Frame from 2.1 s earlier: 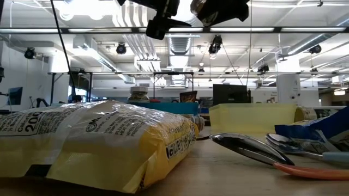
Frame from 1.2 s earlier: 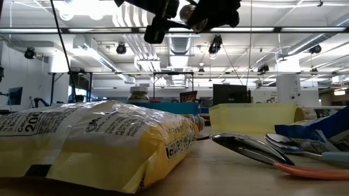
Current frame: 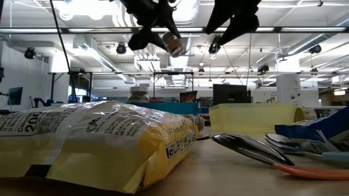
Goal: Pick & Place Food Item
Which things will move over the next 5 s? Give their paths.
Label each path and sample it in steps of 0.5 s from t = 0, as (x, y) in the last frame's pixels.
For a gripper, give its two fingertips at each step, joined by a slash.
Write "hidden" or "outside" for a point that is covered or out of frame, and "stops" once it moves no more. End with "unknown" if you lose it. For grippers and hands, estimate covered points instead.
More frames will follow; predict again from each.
small brown spice jar: (173, 44) (163, 69) (155, 98) hidden hidden hidden hidden hidden hidden hidden hidden
robot's left gripper: (170, 50)/(178, 39) (155, 72)/(164, 66) (150, 98)/(159, 95) (148, 107)/(156, 106) (147, 117)/(155, 116) (145, 118)/(155, 117) (144, 115)/(155, 114) (141, 101)/(151, 99) (135, 66)/(141, 62) (119, 61)/(124, 56) (117, 61)/(122, 55)
robot's right gripper: (207, 34)/(219, 45) (210, 28)/(222, 40) (210, 28)/(222, 40) (211, 30)/(223, 41) (213, 29)/(224, 41) (214, 30)/(226, 42) (214, 31)/(226, 42) (218, 38)/(221, 47) (229, 70)/(213, 78) (207, 100)/(196, 99) (205, 115)/(194, 112)

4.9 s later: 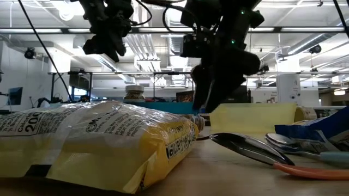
small jar with silver lid: (191, 123) (191, 123) (191, 123) (191, 123) (189, 123) (184, 122) (183, 122) (182, 123) stops
robot's right gripper: (207, 110)/(195, 108) (199, 116)/(191, 112) (207, 124)/(194, 120) (205, 128)/(192, 122) (201, 128)/(191, 123) (192, 124)/(188, 122) (191, 125)/(186, 121) (194, 130)/(192, 129) (201, 134)/(201, 134) (177, 112)/(196, 122) (177, 108)/(200, 118)

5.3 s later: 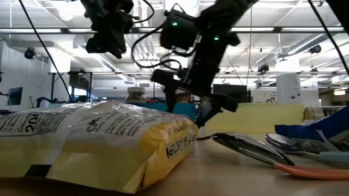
small jar with silver lid: (181, 123) (182, 122) (179, 75) (180, 34) (182, 25) (183, 21) (181, 18) (175, 14) (173, 11) (172, 11) hidden
robot's left gripper: (120, 58)/(124, 51) (117, 59)/(121, 52) (120, 53)/(124, 45) (160, 21)/(163, 2) (167, 29)/outside (169, 34)/(177, 0) (170, 34)/(177, 0) (172, 28)/(178, 1) (174, 20)/(177, 1) (173, 19)/(176, 0) outside
robot's right gripper: (167, 123)/(192, 131) (173, 130)/(188, 131) (174, 87)/(182, 91) (179, 38)/(184, 43) (177, 33)/(182, 37) (180, 33)/(184, 37) (178, 20)/(182, 25) (170, 16)/(175, 22) (170, 16)/(175, 22) (168, 12)/(178, 25) outside

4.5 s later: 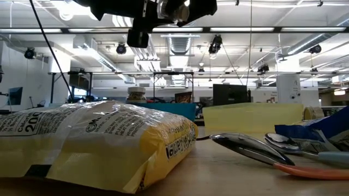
small jar with silver lid: (172, 11) hidden hidden hidden hidden hidden hidden hidden hidden hidden (170, 18)
robot's left gripper: (173, 19)/(176, 0) outside outside outside outside outside outside outside outside (137, 17)/outside (127, 14)/outside
robot's right gripper: (168, 12)/(178, 25) outside outside outside outside outside outside outside outside outside (173, 8)/(179, 16)

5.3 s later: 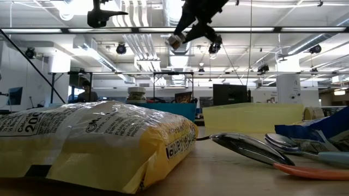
robot's left gripper: (127, 14)/outside (126, 17)/outside (124, 20)/outside (120, 11)/outside (118, 11)/outside (118, 12)/outside (117, 14)/outside (116, 15)/outside (117, 15)/outside (117, 15)/outside (111, 22)/outside
robot's right gripper: (175, 33)/(181, 40) (174, 64)/(179, 68) (173, 91)/(176, 93) (177, 107)/(179, 108) (182, 114)/(183, 114) (181, 112)/(184, 113) (178, 90)/(183, 92) (203, 55)/(208, 62) (302, 20)/(287, 47) (299, 24)/(303, 67) outside/(336, 59)

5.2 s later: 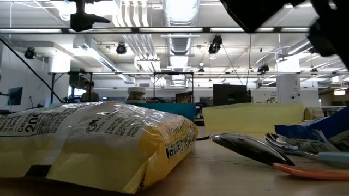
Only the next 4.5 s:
spoon with light blue handle: (316, 152) (316, 152) (316, 152) (298, 127) (280, 31) (247, 10) (243, 37) (250, 74) (249, 101) hidden
robot's left gripper: (110, 23)/outside (109, 20)/outside (109, 20)/outside (109, 20)/outside (108, 20)/outside (111, 23)/outside (117, 19)/outside (121, 18)/outside (127, 12)/outside (127, 13)/outside
robot's right gripper: outside outside outside outside outside (274, 10)/(278, 12) (254, 38)/(256, 39) (252, 77)/(254, 78) (255, 103)/(257, 103) (263, 117)/(265, 117)

